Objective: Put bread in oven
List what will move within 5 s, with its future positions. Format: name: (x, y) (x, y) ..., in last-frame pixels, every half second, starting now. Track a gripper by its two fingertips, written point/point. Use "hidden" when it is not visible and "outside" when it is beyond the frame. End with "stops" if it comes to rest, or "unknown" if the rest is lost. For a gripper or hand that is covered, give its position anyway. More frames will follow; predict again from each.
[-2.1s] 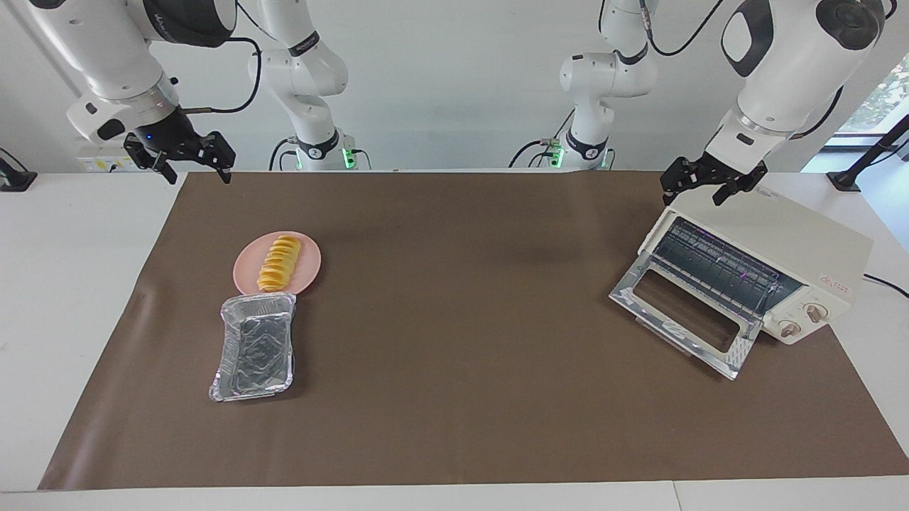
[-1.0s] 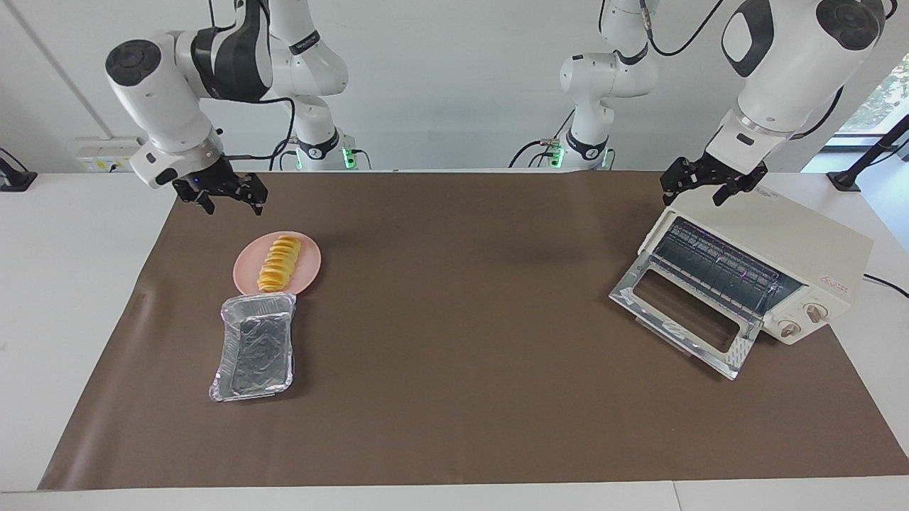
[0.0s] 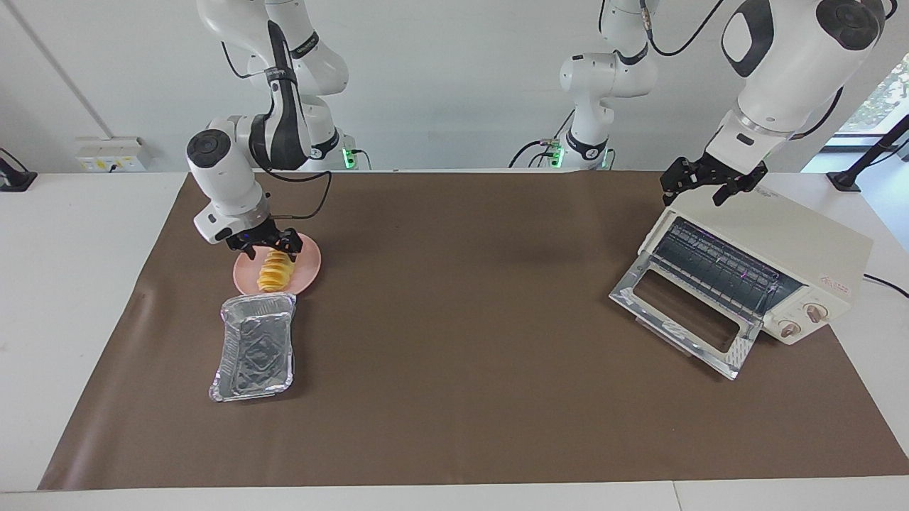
yellow ridged bread loaf: (280, 263) (280, 262) (279, 258) (274, 256) (244, 277) (234, 315) (251, 340) (262, 345) (263, 343) stops
robot's right gripper: (254, 257)/(292, 259) (267, 260)/(296, 262) (277, 262)/(287, 263) (271, 247)/(284, 249) (234, 276)/(249, 276) (225, 324)/(240, 324) (247, 334)/(265, 333) (218, 334)/(262, 331) (200, 343)/(245, 338) (202, 347)/(237, 343) (227, 347)/(228, 347)

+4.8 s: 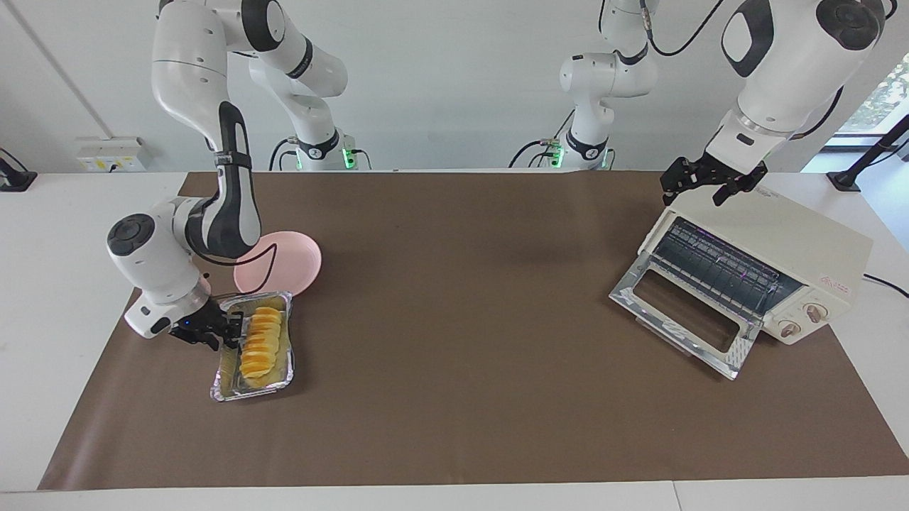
yellow ridged bread loaf: (261, 343) (284, 343) (311, 342) (421, 317) (473, 328) (476, 336) stops
aluminium foil tray: (254, 346) (278, 345) (307, 344) (423, 318) (477, 329) (478, 338) stops
robot's left gripper: (671, 201)/(717, 201) (671, 201)/(717, 201) (671, 201)/(717, 201) (671, 201)/(717, 201) (671, 201)/(717, 201) (671, 201)/(717, 201) (670, 201)/(717, 201) (652, 202)/(700, 202) (550, 250)/(597, 247) (444, 316)/(486, 308) (424, 326)/(465, 318)
robot's right gripper: (220, 347)/(232, 346) (236, 346)/(237, 346) (319, 337)/(319, 337) (424, 313)/(425, 313) (447, 331)/(448, 331) (429, 329)/(459, 326) (365, 316)/(411, 314) (237, 240)/(291, 237) (177, 188)/(232, 190) (186, 208)/(237, 210) (186, 209)/(237, 210)

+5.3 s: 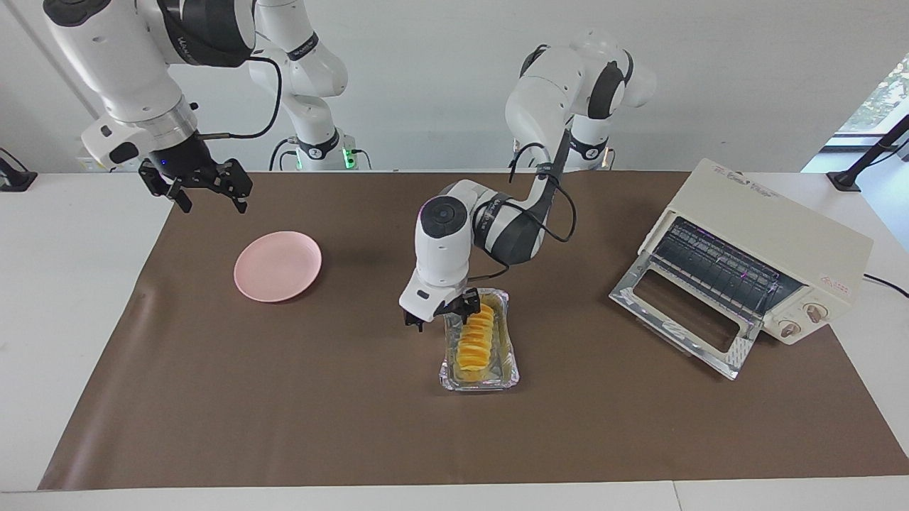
yellow ridged bread loaf: (476, 336) (476, 336) (474, 336) (479, 336) (479, 335) (521, 329) (576, 322) (633, 321) (668, 312) (692, 297) (709, 285)
aluminium foil tray: (477, 339) (477, 339) (477, 338) (479, 338) (479, 338) (521, 332) (577, 324) (630, 324) (671, 319) (697, 305) (712, 289)
robot's left gripper: (421, 329)/(461, 322) (414, 327)/(450, 318) (423, 330)/(443, 324) (438, 344)/(459, 337) (442, 341)/(445, 340) (460, 340)/(461, 339) (536, 335)/(537, 335) (599, 338)/(599, 337) (643, 335)/(643, 334) (677, 324)/(678, 324) (688, 306)/(689, 305)

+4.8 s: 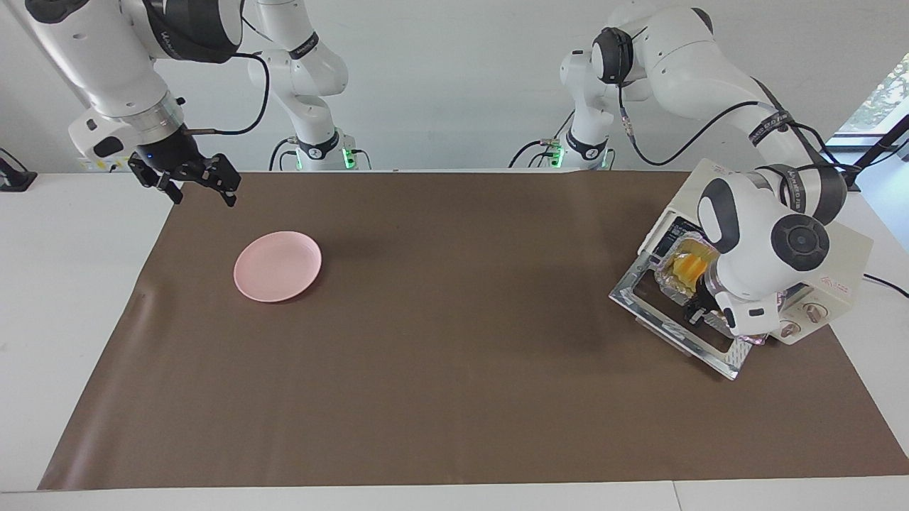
yellow ridged bread loaf: (710, 285) (711, 282) (716, 276) stops
aluminium foil tray: (713, 290) (713, 286) (718, 280) (720, 276) stops
robot's left gripper: (690, 308)/(691, 308) (691, 304)/(691, 304) (696, 297)/(696, 297) (695, 290)/(696, 290) (700, 288)/(700, 288) (707, 287)/(708, 286) (707, 287)/(707, 287) (707, 294)/(711, 286) (703, 307)/(723, 274) (706, 307)/(729, 275) (697, 313)/(721, 282)

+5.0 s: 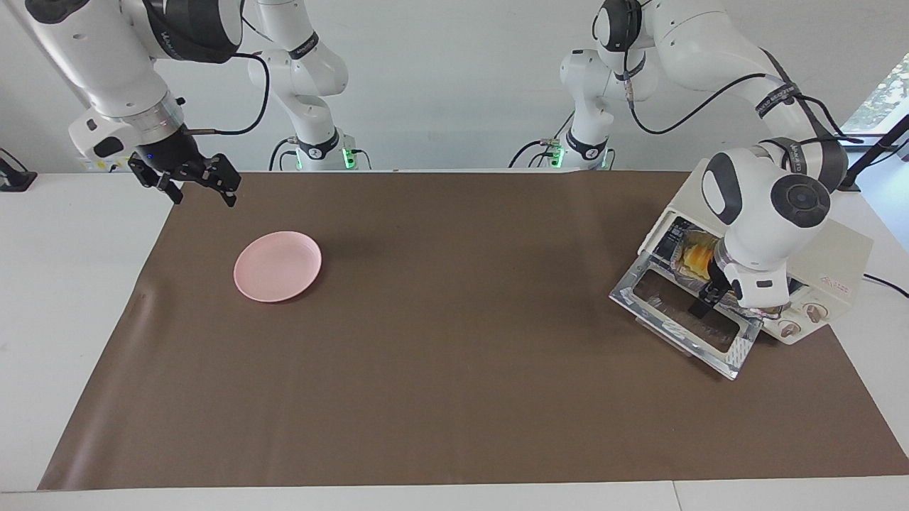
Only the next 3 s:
robot's left gripper: (697, 312)/(721, 281) (662, 313)/(691, 284) (651, 272)/(688, 250) (665, 216)/(710, 210) (668, 191)/(714, 190) stops

